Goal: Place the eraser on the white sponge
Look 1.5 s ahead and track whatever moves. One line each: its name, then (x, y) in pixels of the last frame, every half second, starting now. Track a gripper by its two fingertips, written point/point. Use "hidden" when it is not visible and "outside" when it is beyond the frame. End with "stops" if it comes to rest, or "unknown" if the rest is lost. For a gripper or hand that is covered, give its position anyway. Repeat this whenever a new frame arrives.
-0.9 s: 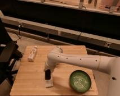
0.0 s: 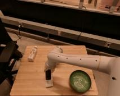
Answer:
robot's right gripper: (48, 73)/(47, 73) (49, 73)/(48, 73) (50, 73)/(46, 73) (54, 73)/(42, 72)

